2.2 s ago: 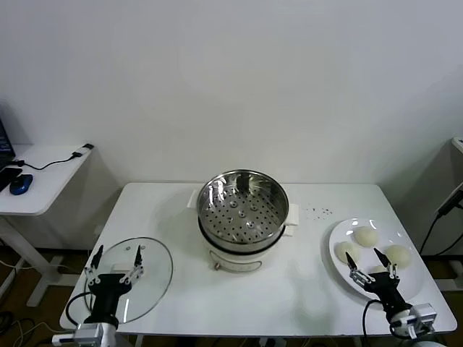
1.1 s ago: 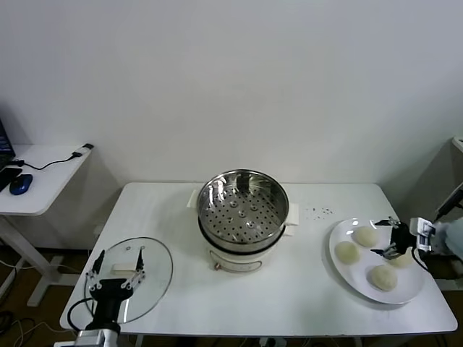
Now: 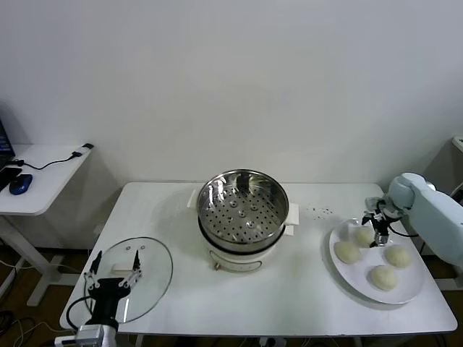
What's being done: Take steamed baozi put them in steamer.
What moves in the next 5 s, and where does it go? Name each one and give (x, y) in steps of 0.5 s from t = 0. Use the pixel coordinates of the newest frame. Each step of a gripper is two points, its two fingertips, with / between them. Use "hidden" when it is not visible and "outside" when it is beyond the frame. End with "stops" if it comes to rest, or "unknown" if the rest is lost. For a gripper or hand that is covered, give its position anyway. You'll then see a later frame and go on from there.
white baozi: (365, 236) (365, 234) (347, 205) (305, 183) (255, 176) (243, 193) stops
robot's left gripper: (99, 252)/(135, 251) (99, 253)/(135, 252) (99, 255)/(135, 254) (99, 254)/(135, 253) (97, 255)/(133, 253) (96, 257)/(133, 255) (97, 258)/(133, 257) (98, 257)/(134, 255) (99, 256)/(135, 255) (97, 259)/(134, 258) (98, 261)/(134, 260)
robot's right gripper: (365, 227)/(372, 250) (365, 228)/(371, 245) (340, 191)/(351, 207) (280, 161)/(299, 169) (243, 182)/(262, 184) (236, 196)/(255, 196) (234, 191)/(259, 192) (267, 164)/(289, 182) (335, 195)/(343, 221) (352, 232)/(358, 256) (352, 242)/(357, 266)

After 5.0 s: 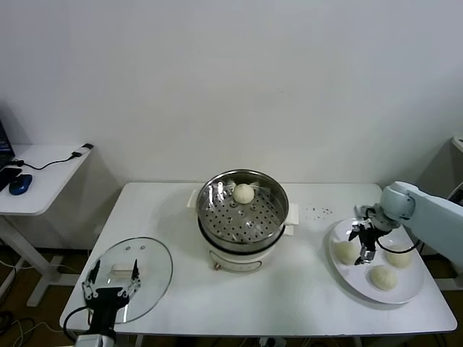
white baozi: (347, 252) (347, 251) (344, 240) (320, 194) (262, 167) (225, 194) (216, 215) stops
robot's right gripper: (352, 242)/(357, 266) (348, 245)/(352, 264) (348, 235)/(351, 251) (316, 172)/(318, 188) (253, 162)/(255, 178) (225, 194)/(227, 210) (219, 207)/(221, 228) (238, 193)/(241, 215) (306, 197)/(313, 222) (360, 238)/(370, 265) (380, 262)/(390, 289)

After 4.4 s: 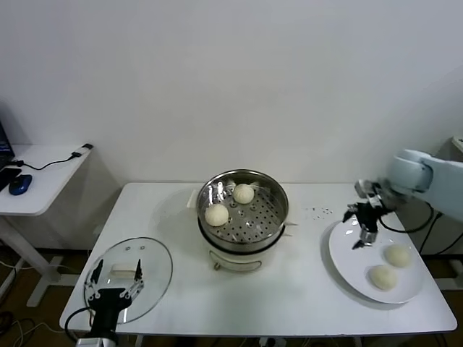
white baozi: (383, 278) (383, 278) (383, 278) (367, 248) (351, 219) (315, 188) (259, 195) (244, 228) (241, 232) stops
robot's right gripper: (353, 230)/(362, 257) (377, 259)/(388, 287) (384, 268)/(394, 293) (383, 270)/(391, 290) (364, 234)/(376, 251) (297, 173)/(316, 181) (246, 201)/(266, 202) (235, 232)/(254, 232) (229, 229)/(257, 228) (264, 183)/(288, 197) (345, 193)/(356, 218)

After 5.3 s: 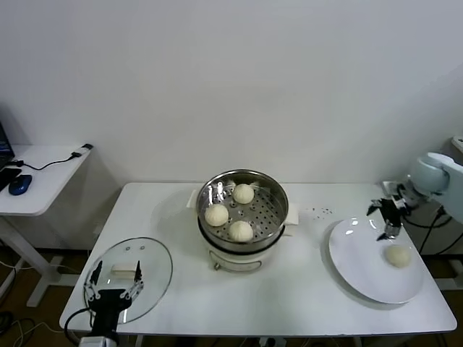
white baozi: (398, 256) (398, 256) (398, 256) (385, 242) (352, 209) (321, 183) (299, 193) (276, 203) (263, 209) stops
robot's right gripper: (375, 220)/(384, 246) (400, 241)/(408, 267) (401, 247)/(409, 272) (400, 249)/(405, 267) (378, 222)/(380, 238) (315, 169)/(316, 185) (277, 179)/(278, 194) (267, 198)/(269, 213) (266, 202)/(270, 223) (270, 191)/(273, 213) (269, 169)/(266, 194)

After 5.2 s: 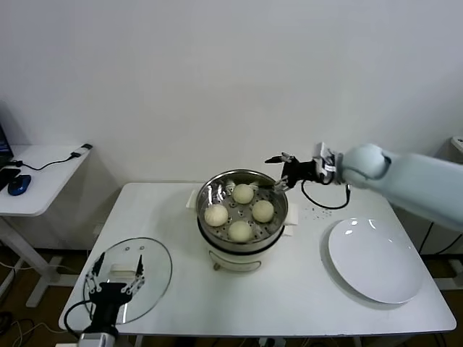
glass lid with white handle: (128, 280) (128, 280) (128, 280) (128, 280) (128, 280) (128, 280) (126, 276) (119, 269) (113, 250) (129, 215) (187, 192)
robot's left gripper: (103, 254)/(139, 256) (100, 254)/(137, 258) (89, 250)/(119, 265) (104, 254)/(114, 273) (117, 257)/(122, 274) (120, 248)/(125, 265) (123, 247)/(126, 255) (119, 246)/(120, 247) (101, 225)/(102, 226) (121, 187)/(122, 189) (182, 164)/(182, 167)
robot's right gripper: (269, 163)/(260, 188) (284, 166)/(266, 185) (335, 187)/(311, 196) (353, 208)/(327, 214) (358, 219)/(332, 225) (362, 227)/(336, 233) (360, 228)/(334, 234) (364, 226)/(338, 231) (366, 222)/(339, 227) (364, 215)/(338, 221) (369, 213)/(343, 218)

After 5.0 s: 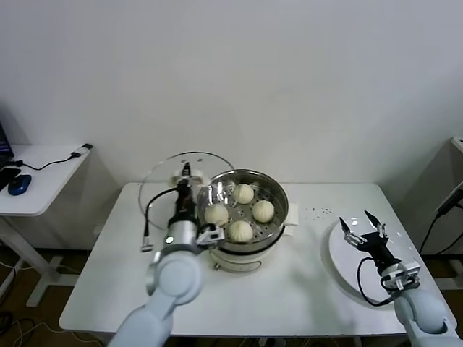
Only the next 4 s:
glass lid with white handle: (187, 192) (229, 197) (241, 200) (242, 203) stops
robot's left gripper: (182, 164)/(182, 167) (230, 170)/(230, 172) (240, 173)/(240, 175) (242, 177)/(242, 179) (241, 179)/(241, 181) (240, 180)/(240, 184) (235, 176)/(236, 193) (210, 179)/(217, 200) (153, 188)/(180, 204)
robot's right gripper: (369, 213)/(343, 218) (373, 215)/(347, 221) (374, 216)/(347, 221) (374, 216)/(348, 221) (374, 216)/(348, 221) (375, 216)/(348, 221) (377, 217)/(351, 221) (378, 216)/(351, 221) (382, 220)/(354, 223)

